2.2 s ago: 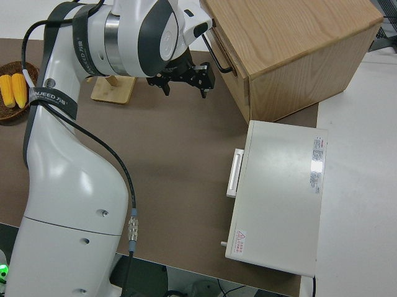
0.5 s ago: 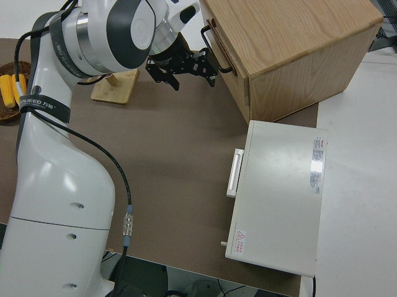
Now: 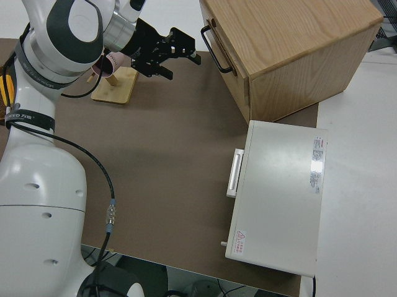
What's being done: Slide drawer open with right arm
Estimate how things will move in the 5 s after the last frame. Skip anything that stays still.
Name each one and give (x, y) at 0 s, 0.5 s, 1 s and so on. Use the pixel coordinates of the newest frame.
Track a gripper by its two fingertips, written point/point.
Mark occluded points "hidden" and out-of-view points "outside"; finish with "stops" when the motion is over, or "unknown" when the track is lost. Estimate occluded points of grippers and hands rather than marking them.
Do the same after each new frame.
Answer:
wooden drawer with black handle: (256, 40) (256, 40) (256, 40) (256, 40) (256, 40) (256, 40) (246, 44) (235, 49) (223, 54) (208, 61) (193, 68)
small green carton: hidden hidden hidden hidden hidden hidden hidden hidden (212, 71) (196, 78) (180, 85)
robot's right gripper: (202, 63)/(175, 77) (187, 45)/(172, 68) (190, 46)/(182, 69) (192, 47)/(192, 69) (210, 36)/(213, 59) (217, 33)/(220, 56) (221, 42)/(222, 48) (214, 46)/(214, 51) (181, 61)/(182, 66) (156, 73)/(158, 77) (144, 79)/(146, 82)

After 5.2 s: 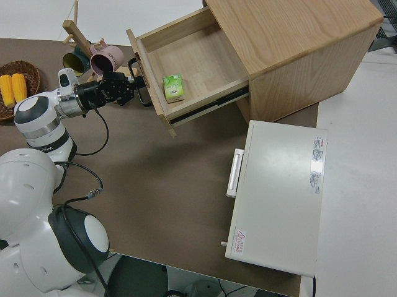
robot's right gripper: (144, 79)/(146, 83) (141, 80)/(143, 84) (138, 80)/(141, 85) (130, 72)/(141, 90) (128, 73)/(138, 90) (111, 73)/(123, 91) (106, 78)/(113, 94) (104, 78)/(106, 93) (113, 77)/(105, 88) (128, 73)/(109, 78) (151, 75)/(123, 74)

